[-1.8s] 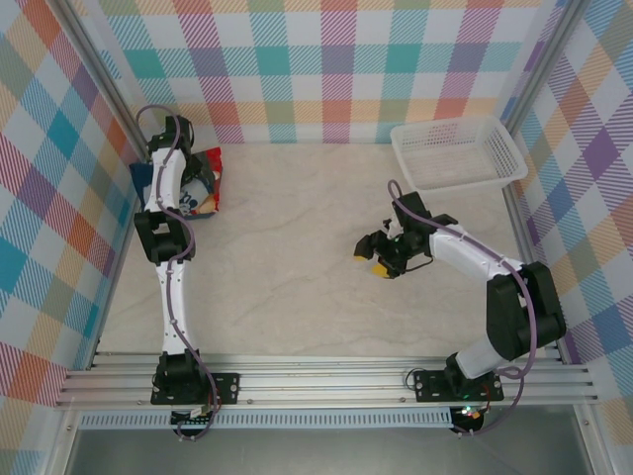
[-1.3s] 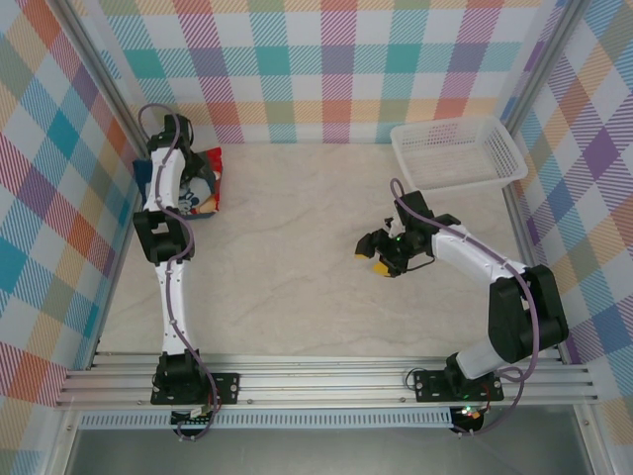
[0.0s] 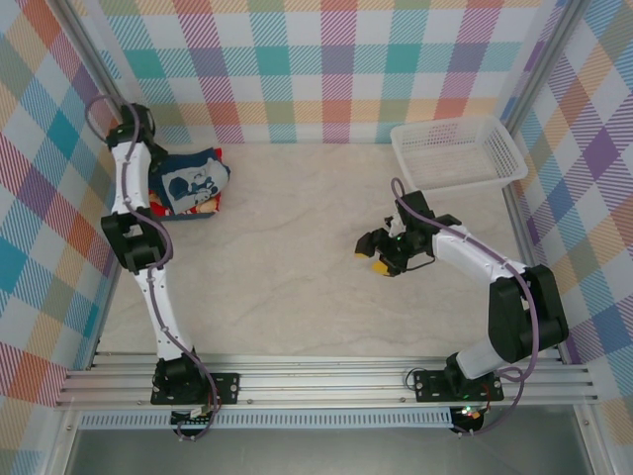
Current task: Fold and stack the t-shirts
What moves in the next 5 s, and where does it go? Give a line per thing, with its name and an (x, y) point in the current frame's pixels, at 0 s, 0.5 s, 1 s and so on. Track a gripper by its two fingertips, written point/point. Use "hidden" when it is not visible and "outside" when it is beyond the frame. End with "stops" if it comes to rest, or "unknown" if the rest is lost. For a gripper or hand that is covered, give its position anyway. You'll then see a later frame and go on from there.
navy t-shirt with cartoon print: (188, 180) (188, 180) (188, 180) (184, 179) (180, 178) (179, 179) (178, 180) (177, 181) stops
robot's left gripper: (142, 179)/(154, 164) (145, 171)/(154, 155) (156, 170)/(159, 164) (144, 165)/(145, 165) (130, 170)/(137, 160) (153, 197)/(163, 179) (186, 233)/(186, 212) (181, 214)/(179, 200) (169, 202)/(169, 202) (161, 217)/(164, 207) (177, 148)/(191, 136)
robot's right gripper: (357, 255)/(372, 267) (362, 268)/(377, 281) (364, 266)/(378, 279) (363, 266)/(378, 279) (362, 264)/(377, 278) (362, 261)/(376, 274) (359, 257)/(373, 269) stops

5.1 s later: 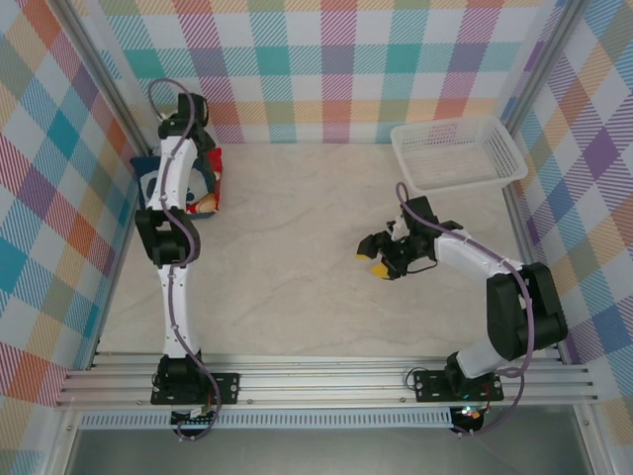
navy t-shirt with cartoon print: (173, 182) (173, 182) (173, 182) (178, 184) (183, 186) (185, 187) (185, 187) (184, 187) (184, 187) (184, 187) (182, 177)
robot's left gripper: (182, 157)/(199, 147) (186, 178)/(204, 173) (185, 182)/(191, 180) (198, 182)/(199, 182) (205, 185)/(206, 185) (179, 177)/(193, 168) (155, 202)/(162, 190) (156, 195)/(161, 183) (158, 189)/(166, 174) (189, 207)/(196, 195) (179, 193)/(185, 180)

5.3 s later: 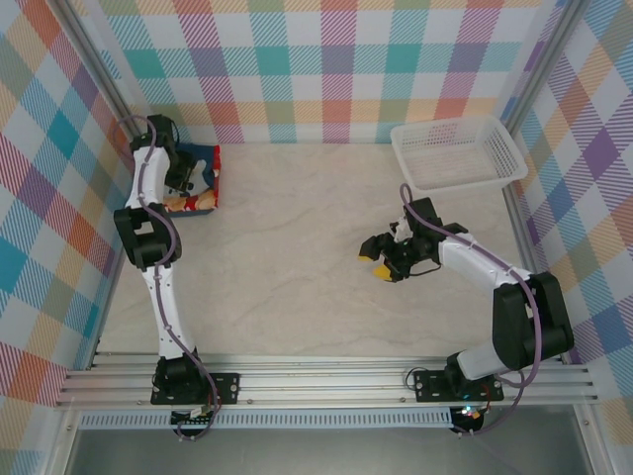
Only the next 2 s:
robot's left gripper: (184, 186)/(189, 174) (183, 183)/(191, 167) (178, 198)/(205, 172) (169, 264)/(206, 254) (181, 247)/(215, 239)
robot's right gripper: (360, 258)/(373, 272) (360, 259)/(374, 272) (401, 233)/(430, 251) (436, 263)/(474, 271) (439, 248)/(475, 253)

